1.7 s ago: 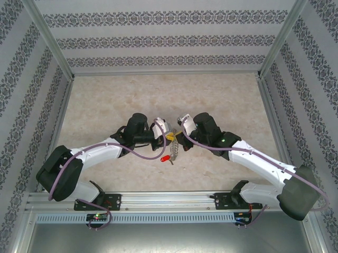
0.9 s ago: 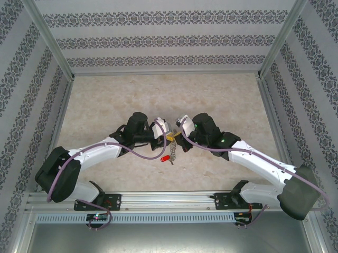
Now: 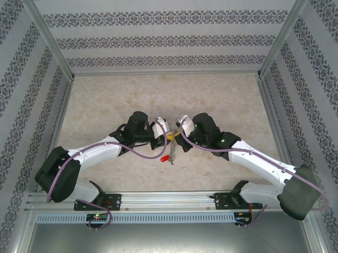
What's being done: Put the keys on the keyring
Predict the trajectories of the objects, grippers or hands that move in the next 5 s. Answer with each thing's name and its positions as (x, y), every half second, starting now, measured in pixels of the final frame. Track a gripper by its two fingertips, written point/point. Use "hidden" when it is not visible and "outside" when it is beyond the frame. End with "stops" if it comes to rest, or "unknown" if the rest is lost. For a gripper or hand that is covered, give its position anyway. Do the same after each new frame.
robot's left gripper: (172, 135)/(173, 138) (173, 137)/(173, 138) (172, 137)/(172, 137) (166, 129)/(170, 139) (145, 114)/(159, 126) (160, 126)/(166, 138) (169, 131)/(172, 140) (171, 134)/(173, 142) (172, 136)/(173, 142) (173, 135)/(174, 139) (172, 135)/(173, 138)

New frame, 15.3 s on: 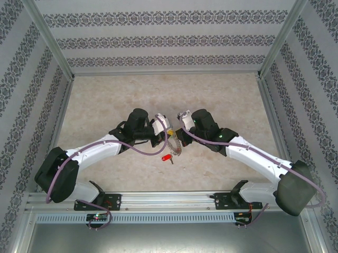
robot's right gripper: (177, 132)/(177, 132) (176, 131)/(176, 131) (176, 132)/(176, 132) (176, 132)/(176, 132) (176, 132)/(176, 132) (180, 133)/(180, 133) (180, 133)/(180, 133) (176, 133)/(176, 133) (180, 132)/(180, 132) (177, 132)/(177, 132) (190, 136)/(190, 136)

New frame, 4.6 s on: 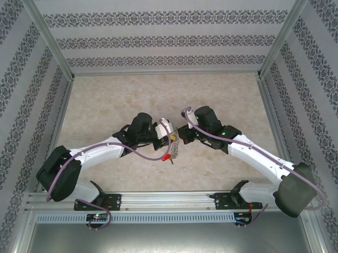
metal disc keyring with small rings: (174, 143) (176, 145) (180, 151) (179, 151) (179, 151) (176, 151) (174, 140) (171, 139) (169, 141) (167, 143) (166, 143)
key with red tag: (168, 158) (163, 161) (161, 161) (161, 161) (161, 161) (159, 161) (159, 151) (156, 148) (152, 148) (148, 148) (147, 148)
key with purple tag: (177, 137) hidden (200, 154) (201, 155) (201, 155) (198, 155) (187, 148) (185, 147) (185, 149) stops
robot's left gripper: (174, 134)/(175, 138) (173, 130)/(175, 137) (170, 128)/(173, 135) (164, 134)/(170, 138) (164, 145)/(170, 147) (164, 144)/(169, 145) (153, 129)/(161, 131) (144, 127)/(152, 128) (118, 123)/(135, 123) (99, 124)/(118, 125) (104, 122)/(121, 123)
robot's right gripper: (178, 131)/(179, 131) (193, 138)/(193, 138) (200, 148)/(206, 148) (192, 141)/(199, 141) (188, 145)/(193, 146) (187, 147)/(188, 147) (185, 136)/(185, 136) (182, 135)/(186, 137) (213, 119)/(229, 121) (218, 117)/(233, 117) (219, 115)/(237, 115)

